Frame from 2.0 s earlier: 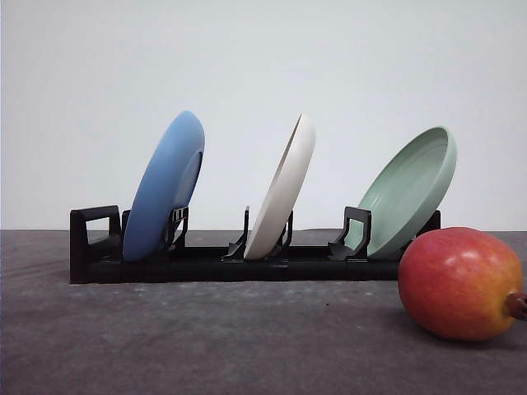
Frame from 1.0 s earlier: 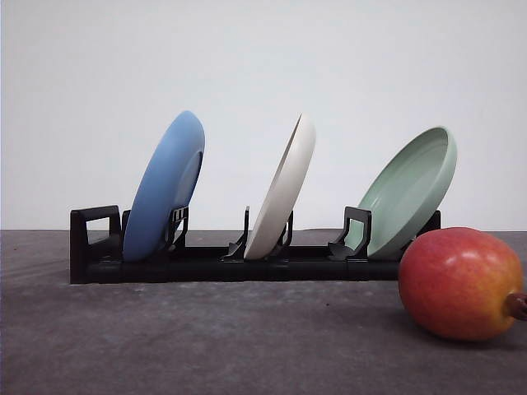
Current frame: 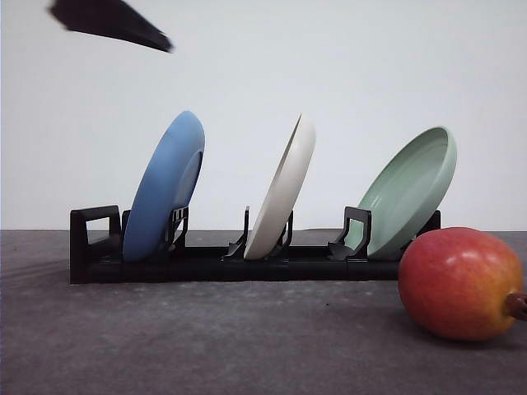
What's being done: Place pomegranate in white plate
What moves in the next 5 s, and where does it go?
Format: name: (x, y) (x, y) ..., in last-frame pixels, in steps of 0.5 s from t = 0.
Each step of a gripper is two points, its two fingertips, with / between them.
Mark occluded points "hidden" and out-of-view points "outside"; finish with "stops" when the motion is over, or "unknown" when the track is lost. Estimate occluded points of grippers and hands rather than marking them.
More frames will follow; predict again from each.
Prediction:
white plate: (282, 188) (282, 188) (283, 183) (285, 175) (302, 103) (271, 33) (194, 63) (161, 169) (184, 284) (194, 335) (195, 337)
robot's left gripper: (206, 49)/(244, 2) (302, 128)/(348, 110) (312, 166)/(343, 159) (333, 163)/(333, 163) (354, 56)/(354, 56) outside outside (250, 188)/(250, 188) (265, 389)/(265, 389) (259, 360)/outside (248, 279)/(303, 372)

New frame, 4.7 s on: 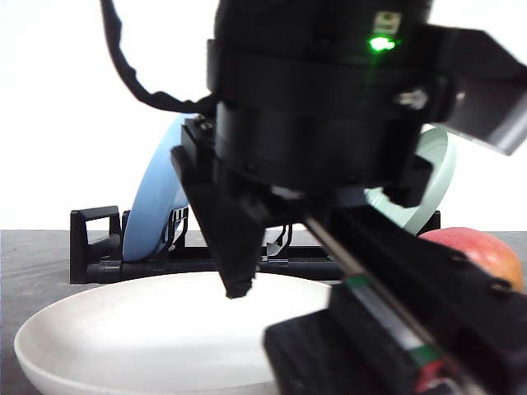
red pomegranate: (461, 284) (461, 284) (461, 284) (461, 284) (461, 284) (433, 228) (245, 230) (213, 291) stops
robot's left gripper: (250, 343)/outside (248, 170)/(314, 215) outside outside outside outside outside outside outside outside outside
robot's right gripper: outside outside (432, 66)/(481, 121) (427, 213)/(491, 244) (419, 303)/(480, 319) (395, 252)/(438, 264) (196, 247)/(251, 264) (144, 318)/(229, 326) (158, 245)/(246, 267) outside/(447, 14) outside

